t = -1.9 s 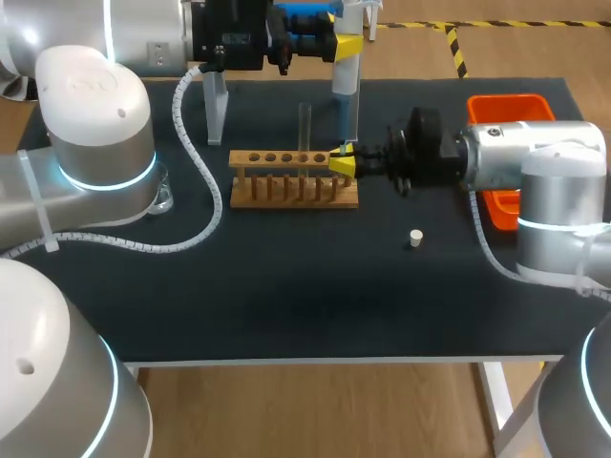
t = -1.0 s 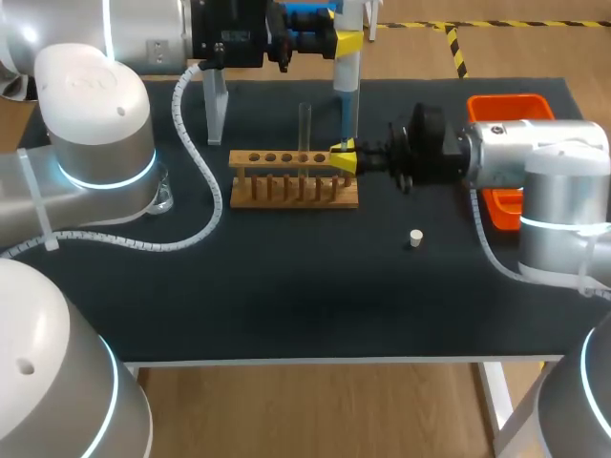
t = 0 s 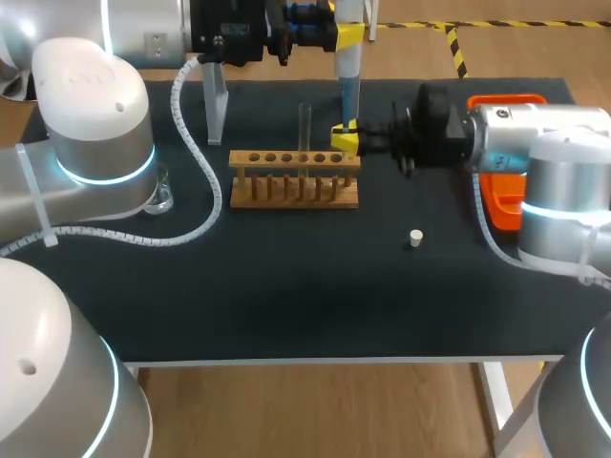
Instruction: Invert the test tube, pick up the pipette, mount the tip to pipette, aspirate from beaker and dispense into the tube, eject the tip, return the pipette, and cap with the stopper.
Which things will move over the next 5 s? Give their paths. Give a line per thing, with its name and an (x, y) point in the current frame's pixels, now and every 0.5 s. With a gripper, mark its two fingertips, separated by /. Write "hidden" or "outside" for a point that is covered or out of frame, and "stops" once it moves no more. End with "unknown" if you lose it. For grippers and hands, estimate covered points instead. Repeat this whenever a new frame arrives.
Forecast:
white and blue pipette: (348, 33) (348, 42) (337, 39) (325, 36) (313, 32) (209, 32) (137, 36) (130, 41) (123, 46) (117, 50) (117, 50)
translucent blue pipette tip: (346, 127) (344, 150) (333, 146) (321, 142) (310, 137) (215, 132) (157, 135) (152, 138) (148, 142) stops
robot's left gripper: (359, 20)/(363, 30) (358, 29)/(362, 38) (358, 29)/(362, 38) (358, 29)/(362, 38) (320, 17)/(326, 27) (215, 22)/(220, 31) (145, 29)/(150, 37) (126, 36)/(131, 45) stops
robot's right gripper: (328, 136)/(328, 133) (340, 170)/(336, 145) (386, 215)/(379, 177) stops

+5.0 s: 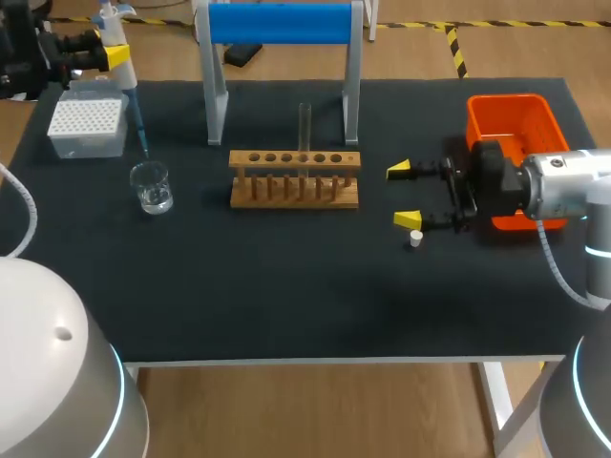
robot's left gripper: (123, 40)/(128, 48) (123, 40)/(128, 48) (123, 40)/(128, 48) (123, 40)/(128, 48) (123, 40)/(128, 48) (123, 40)/(128, 48) (123, 40)/(128, 48) (123, 40)/(128, 48) (123, 39)/(128, 48) (124, 41)/(129, 49) (130, 53)/(135, 60)
robot's right gripper: (390, 216)/(383, 177) (340, 207)/(339, 168) (292, 217)/(299, 176) (265, 223)/(278, 185) (244, 226)/(259, 190) (225, 227)/(240, 191) (213, 222)/(229, 186) stops

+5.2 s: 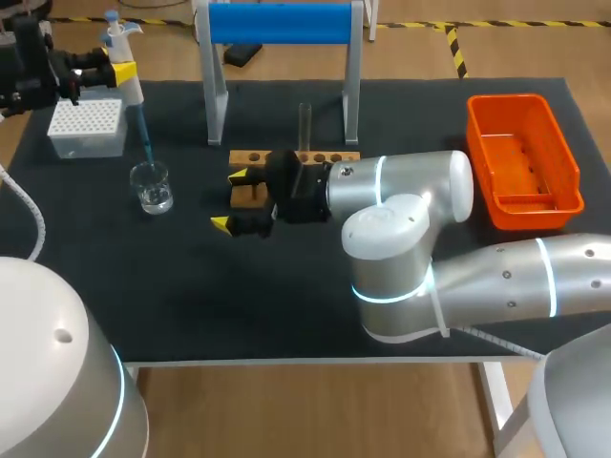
white and blue pipette: (124, 66) (123, 76) (126, 86) (127, 94) (129, 100) (131, 105) (132, 107) (132, 110) (133, 114) (130, 111) (128, 110)
translucent blue pipette tip: (150, 158) (151, 165) (152, 171) (151, 174) (151, 176) (152, 178) (151, 179) (152, 181) (153, 183) (150, 181) (147, 179)
robot's left gripper: (130, 57)/(135, 64) (129, 66)/(134, 74) (132, 77)/(136, 84) (133, 85)/(137, 92) (134, 92)/(139, 100) (137, 95)/(142, 103) (137, 98)/(142, 106) (138, 101)/(143, 109) (138, 104)/(143, 112) (134, 98)/(139, 107) (133, 101)/(138, 109)

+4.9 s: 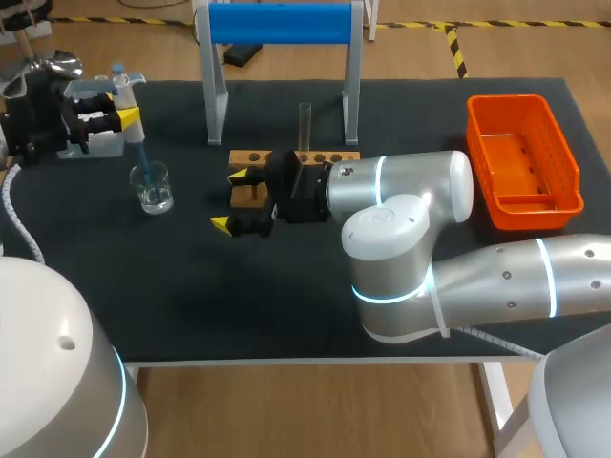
robot's right gripper: (210, 221)/(226, 184) (210, 221)/(226, 184) (210, 221)/(226, 184) (210, 221)/(226, 184) (205, 207)/(220, 171) (227, 153)/(240, 114) (235, 105)/(241, 65) (230, 101)/(227, 64) (212, 80)/(210, 52) (178, 52)/(178, 50) (177, 51)/(177, 51)

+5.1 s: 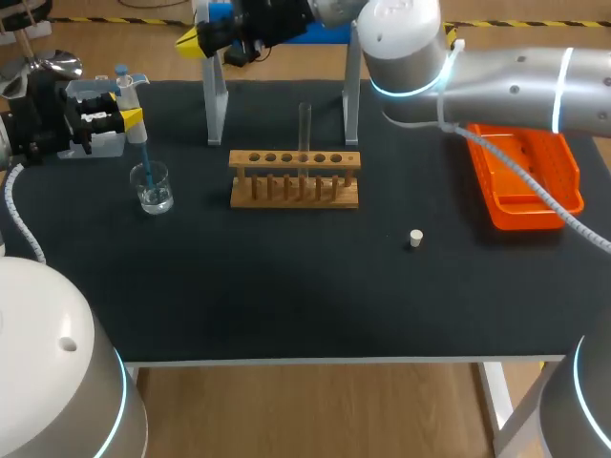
robot's right gripper: (175, 52)/(175, 52) (151, 56)/(151, 56) (125, 57)/(125, 57) (112, 56)/(112, 56) (112, 60)/(112, 60) (112, 64)/(112, 64) (112, 67)/(112, 67) (114, 72)/(114, 72) (117, 79)/(117, 79) (119, 82)/(119, 82) (120, 59)/(118, 40)

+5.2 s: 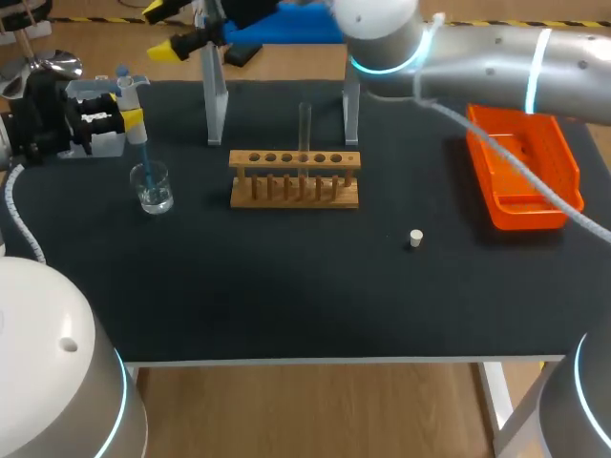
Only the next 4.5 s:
robot's right gripper: (145, 56)/(140, 25) (243, 70)/(237, 30) (325, 101)/(319, 58) (364, 130)/(357, 89) (357, 144)/(349, 106) (341, 144)/(333, 108) (325, 147)/(315, 113) (307, 146)/(296, 113) (297, 150)/(288, 116) (299, 156)/(291, 121)

